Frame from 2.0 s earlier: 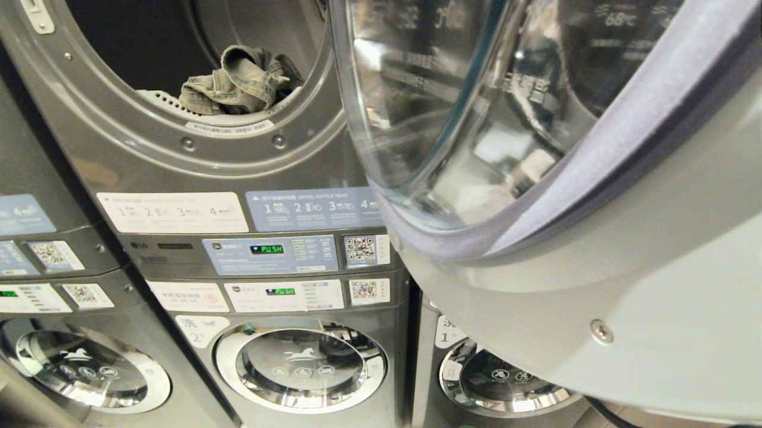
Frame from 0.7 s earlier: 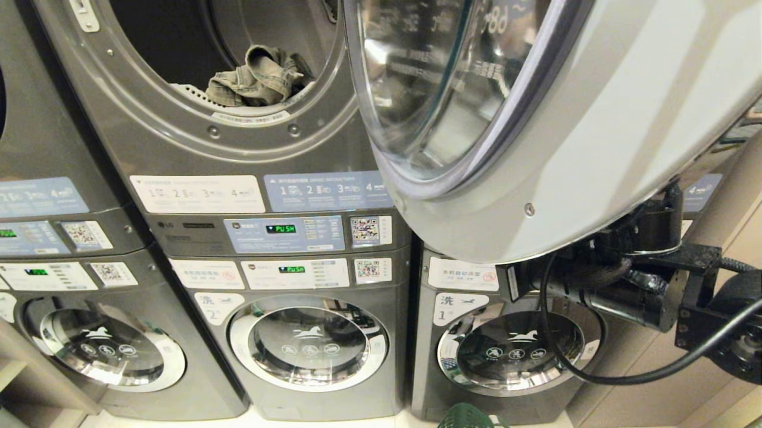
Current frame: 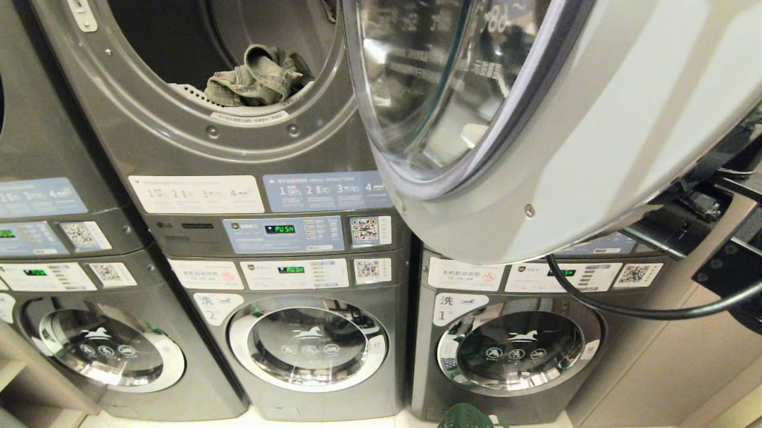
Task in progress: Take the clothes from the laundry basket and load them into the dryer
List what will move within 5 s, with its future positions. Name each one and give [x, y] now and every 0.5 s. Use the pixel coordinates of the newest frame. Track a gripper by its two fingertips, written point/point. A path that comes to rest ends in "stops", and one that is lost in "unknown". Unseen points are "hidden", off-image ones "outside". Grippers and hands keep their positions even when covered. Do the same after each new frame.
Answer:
round chrome-rimmed dryer door: [544, 109] [367, 118] [201, 90] [210, 69] [209, 67] [198, 69] [188, 71] stops
robot's right gripper: [466, 129]/[468, 128] [367, 146]/[369, 145] [232, 211]/[237, 208] [378, 219]/[380, 217] [436, 297]/[437, 295] [513, 394]/[514, 392] [604, 406]/[606, 404] outside outside outside outside

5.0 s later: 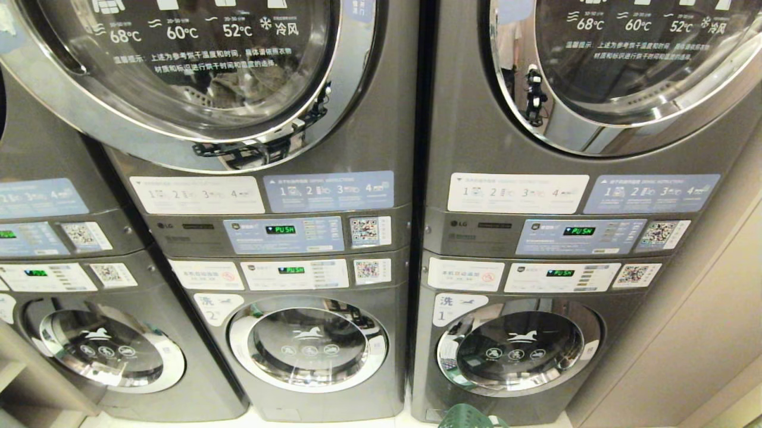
round chrome-rimmed dryer door: [188, 71] [178, 77] [173, 85] [203, 83] [232, 83] [234, 96] stops

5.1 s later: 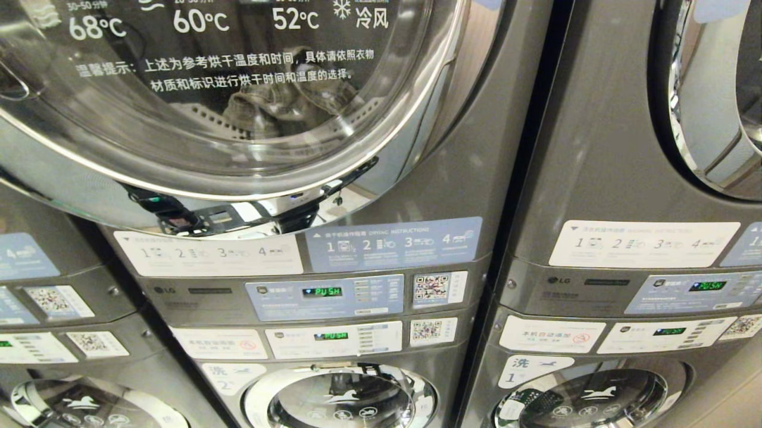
round chrome-rimmed dryer door: [233, 101] [234, 101] [237, 97] [249, 90] [260, 86] stops
robot's left gripper: outside outside outside outside [56, 15]/[60, 15] [83, 34]/[86, 33] outside outside outside outside outside

